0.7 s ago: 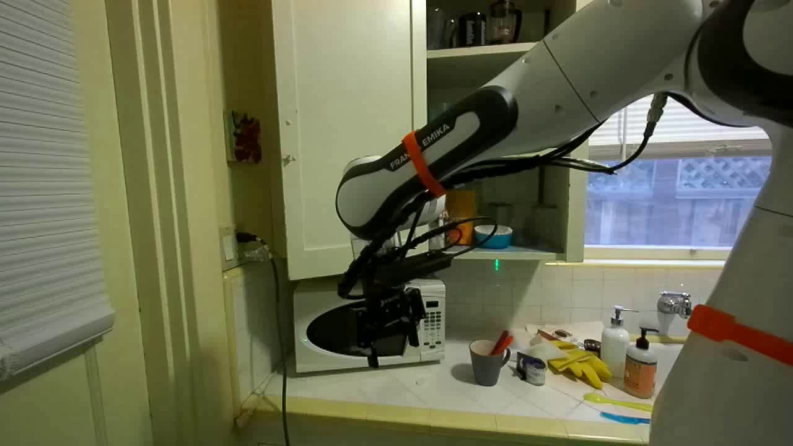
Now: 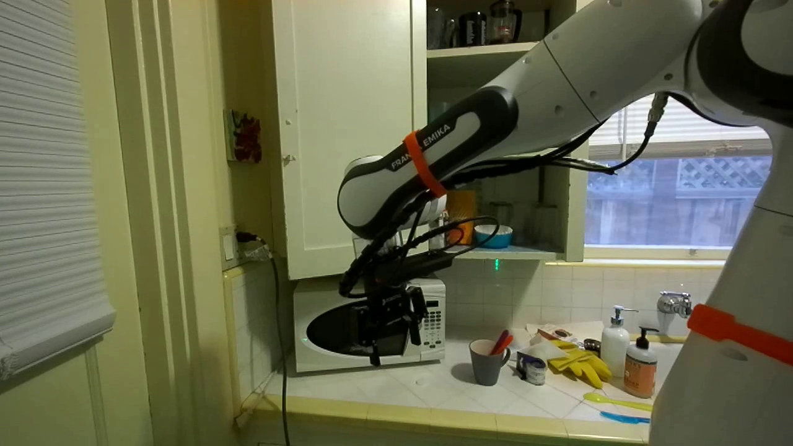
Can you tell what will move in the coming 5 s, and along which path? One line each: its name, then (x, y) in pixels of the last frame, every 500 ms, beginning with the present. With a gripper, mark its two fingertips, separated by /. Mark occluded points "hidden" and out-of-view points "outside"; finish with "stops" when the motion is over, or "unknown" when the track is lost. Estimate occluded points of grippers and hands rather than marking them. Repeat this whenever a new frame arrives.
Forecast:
gripper: (416, 344)/(379, 364) (451, 333)/(413, 345) (477, 338)/(439, 343) (505, 340)/(469, 337) (519, 338)/(485, 330) (521, 336)/(487, 327) (528, 340)/(500, 327) (522, 341)/(496, 329) stops

